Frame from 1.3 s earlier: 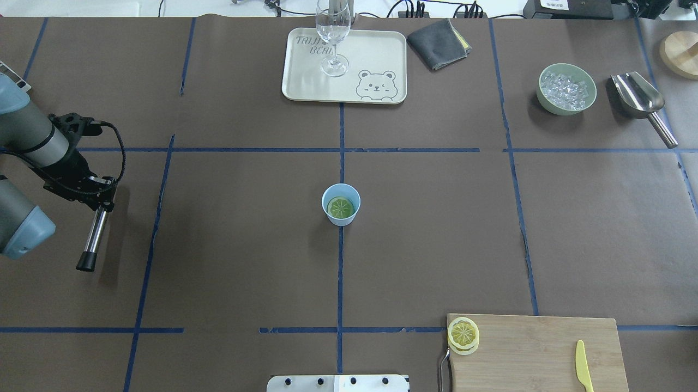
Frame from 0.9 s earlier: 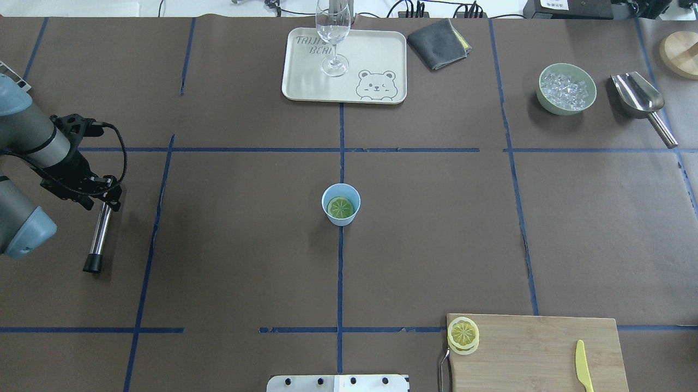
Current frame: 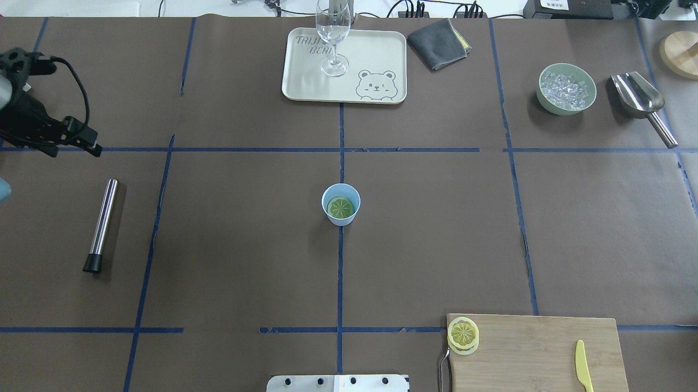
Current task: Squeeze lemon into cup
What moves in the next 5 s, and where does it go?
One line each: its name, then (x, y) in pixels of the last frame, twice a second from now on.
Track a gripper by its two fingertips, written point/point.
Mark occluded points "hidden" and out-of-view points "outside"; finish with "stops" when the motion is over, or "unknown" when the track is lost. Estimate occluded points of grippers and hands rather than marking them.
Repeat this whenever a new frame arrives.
robot's left gripper: (58, 153)/(98, 153) outside/(41, 109) outside outside outside outside outside stops

